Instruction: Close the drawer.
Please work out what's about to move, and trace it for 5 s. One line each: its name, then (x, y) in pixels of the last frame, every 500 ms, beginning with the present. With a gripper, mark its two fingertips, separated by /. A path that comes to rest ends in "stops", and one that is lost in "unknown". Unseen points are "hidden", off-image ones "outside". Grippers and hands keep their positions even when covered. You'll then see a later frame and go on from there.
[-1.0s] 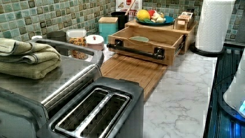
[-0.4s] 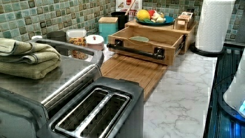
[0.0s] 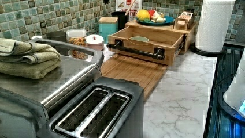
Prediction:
wooden drawer with black handle: (146, 44) (146, 44) (146, 44) (146, 44) (146, 44) (146, 44) (146, 44) (149, 42) (153, 39) (157, 36) (158, 35)
black robot gripper: (105, 4)/(107, 4) (101, 15)/(103, 15) (97, 32)/(100, 33) (108, 49)/(111, 49) (115, 57)/(118, 58) (121, 57)/(124, 58) (126, 53)/(128, 53) (129, 49)/(132, 50) (136, 45)/(139, 45) (142, 41)/(145, 41) (143, 40)/(145, 40)

